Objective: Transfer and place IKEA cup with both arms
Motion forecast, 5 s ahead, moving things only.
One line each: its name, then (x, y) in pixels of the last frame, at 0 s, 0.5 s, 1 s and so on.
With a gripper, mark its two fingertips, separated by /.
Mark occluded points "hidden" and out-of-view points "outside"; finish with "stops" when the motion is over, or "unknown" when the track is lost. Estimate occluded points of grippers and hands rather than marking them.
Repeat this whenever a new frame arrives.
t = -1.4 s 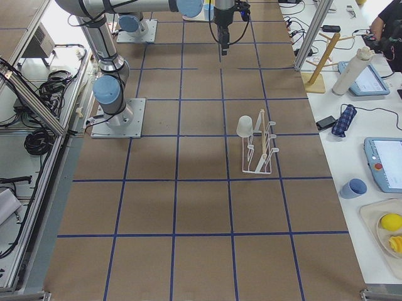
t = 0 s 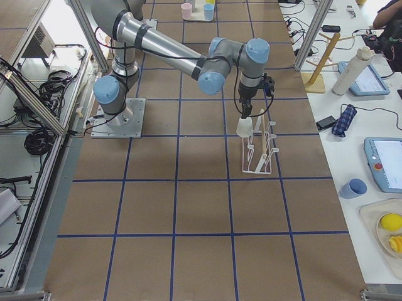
white cup: (244, 127) (244, 127) (244, 127) (244, 127) (245, 126) (247, 123) (238, 106) (231, 94) hidden hidden hidden
robot's right gripper: (242, 104)/(244, 119) (243, 113)/(244, 128) (243, 117)/(245, 132) (244, 118)/(246, 133) (245, 120)/(246, 131) (248, 116)/(249, 127) (243, 100)/(244, 111) (228, 81)/(228, 93) (220, 57)/(217, 70) (222, 30)/(217, 44) (219, 11)/(212, 25)

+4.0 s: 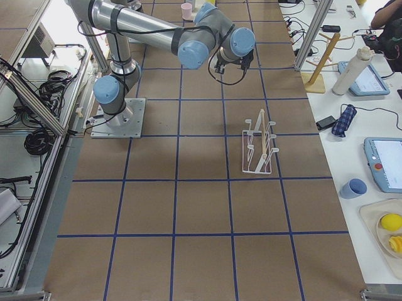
robot's left gripper: outside outside outside (213, 5)/outside (212, 8)/outside (211, 9)/outside (210, 6)/outside outside outside outside outside
robot's right gripper: (220, 54)/(217, 68) (222, 27)/(217, 42) (219, 10)/(212, 24) outside/(210, 10) outside/(209, 2) outside outside outside outside/(208, 1) outside/(211, 5) (213, 1)/(209, 24)

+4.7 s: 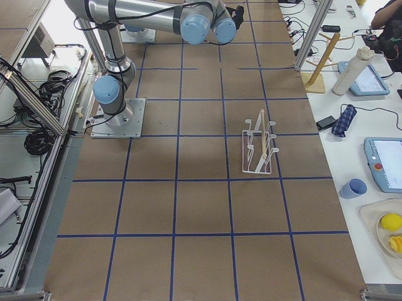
robot's left gripper: outside (208, 4)/(208, 4) outside outside outside outside outside outside outside outside outside
robot's right gripper: outside/(212, 13) (206, 16)/(203, 38) (204, 47)/(202, 64) (211, 48)/(210, 61) (221, 38)/(220, 50) (222, 36)/(222, 48) (217, 36)/(217, 48) stops

